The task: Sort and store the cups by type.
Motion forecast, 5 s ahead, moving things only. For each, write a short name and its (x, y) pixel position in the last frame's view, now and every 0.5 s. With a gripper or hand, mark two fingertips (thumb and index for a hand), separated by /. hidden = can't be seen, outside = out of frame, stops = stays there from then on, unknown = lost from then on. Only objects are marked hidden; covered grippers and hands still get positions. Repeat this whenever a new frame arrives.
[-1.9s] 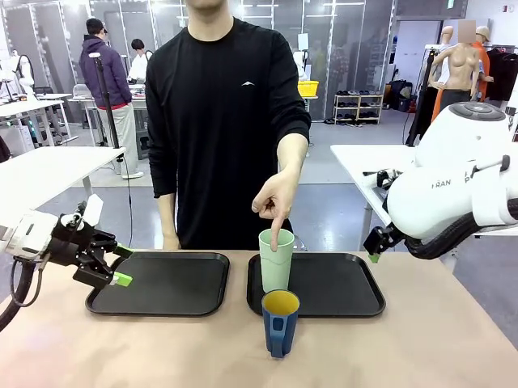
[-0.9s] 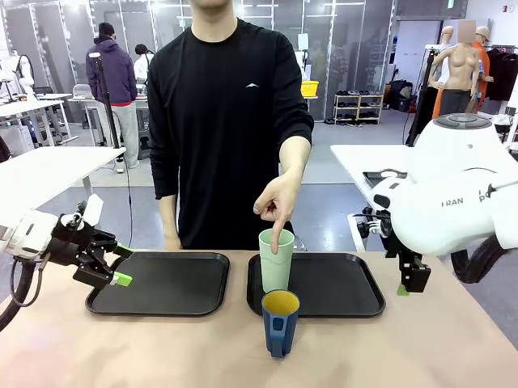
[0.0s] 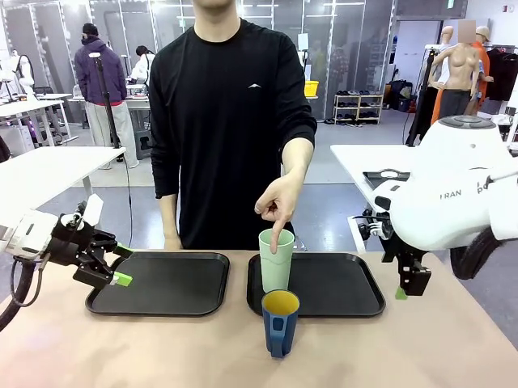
robot's right gripper: (387, 265)/(400, 300) (362, 286)/(374, 322) (330, 273)/(337, 309) (324, 267)/(333, 301) (323, 263)/(333, 297) (322, 266)/(332, 299) (315, 278)/(324, 308) (306, 291)/(316, 320) (295, 298)/(307, 327) (286, 300)/(297, 330) (278, 301)/(288, 331)

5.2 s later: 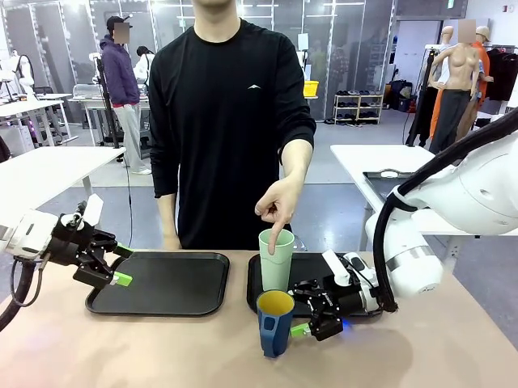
blue mug with yellow interior: (275, 322) (275, 322) (274, 321) (273, 321) (273, 321) (273, 321) (272, 321) (272, 319) (273, 312) (275, 306) (277, 306)
hand on the right: (258, 213)/(271, 254) (258, 213)/(271, 253) (258, 212)/(271, 253) (258, 212)/(271, 252) (257, 212)/(270, 252) (257, 212)/(270, 252) (259, 205)/(273, 241) (266, 206)/(279, 233) (290, 244)/(295, 251) (300, 250)/(308, 258) (297, 250)/(305, 259)
robot's right gripper: (277, 304)/(288, 334) (277, 311)/(287, 342) (275, 303)/(281, 333) (271, 307)/(275, 338) (266, 310)/(270, 340) (265, 308)/(268, 337) (262, 315)/(263, 335) (263, 313)/(265, 337) (263, 303)/(265, 327) (265, 297)/(267, 323) (266, 297)/(269, 323)

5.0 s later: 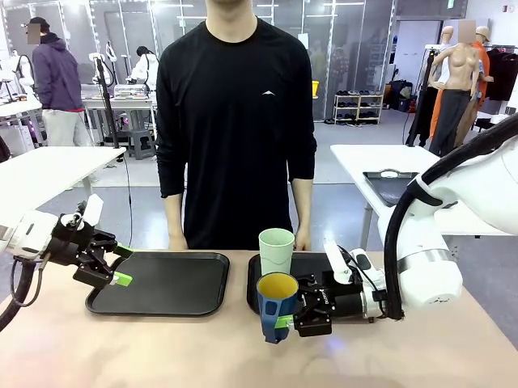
blue mug with yellow interior: (277, 306) (268, 305) (231, 301) (204, 286) (178, 276) (167, 281) (173, 271) (177, 268) (179, 272) stops
robot's right gripper: (266, 297)/(269, 323) (262, 298)/(263, 324) (226, 290)/(219, 312) (200, 267)/(190, 287) (178, 266)/(165, 284) (167, 273)/(151, 291) (179, 261)/(163, 277) (184, 259)/(168, 275) (187, 263)/(170, 278) (184, 264)/(168, 279) (188, 266)/(167, 285)

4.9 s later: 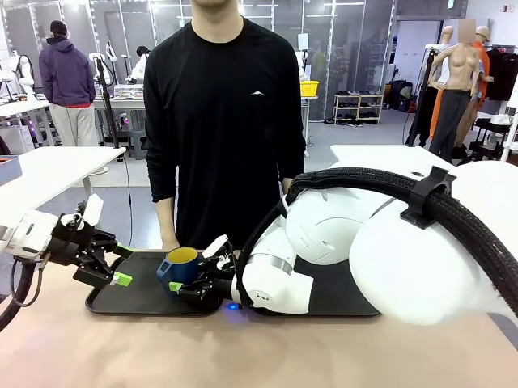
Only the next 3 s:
robot's right gripper: (187, 266)/(168, 284) (189, 266)/(168, 284) (195, 270)/(174, 288) (210, 273)/(189, 292) (222, 290)/(201, 313) stops

